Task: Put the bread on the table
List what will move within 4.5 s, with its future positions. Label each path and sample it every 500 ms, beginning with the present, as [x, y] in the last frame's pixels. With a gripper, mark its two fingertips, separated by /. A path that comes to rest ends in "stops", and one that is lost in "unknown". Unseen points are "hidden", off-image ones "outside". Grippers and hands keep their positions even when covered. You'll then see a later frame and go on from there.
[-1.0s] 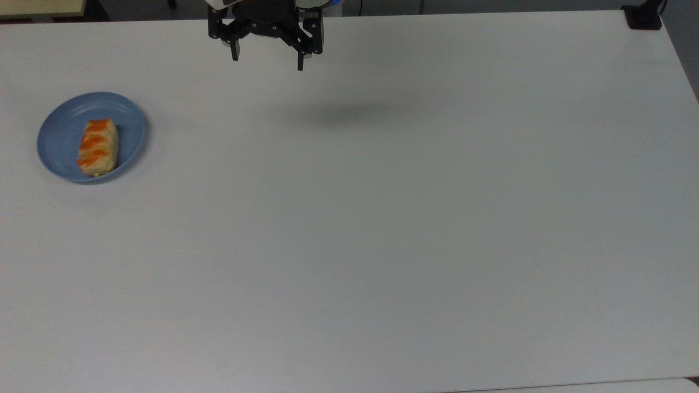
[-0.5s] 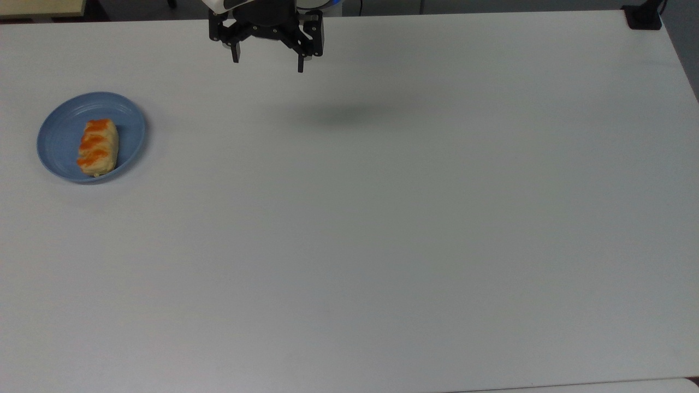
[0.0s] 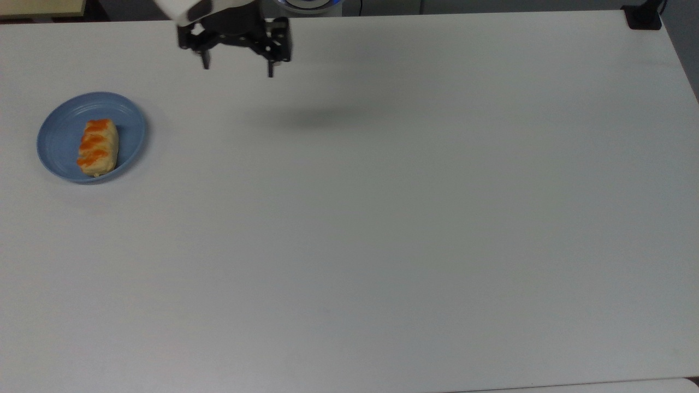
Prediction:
toasted bread roll: [98, 147] [98, 147] [98, 147] [98, 147] [99, 147] [98, 143] [163, 158] [309, 176] [345, 182] [349, 183]
black robot gripper: [206, 69]/[271, 76] [111, 99]/[171, 108] [73, 132]/[127, 140] [71, 144]/[118, 150] [82, 146]/[115, 151] [84, 139]/[108, 143] [149, 152]/[172, 155] [297, 171]/[319, 174] [330, 180]/[359, 183] [311, 169]/[364, 177]

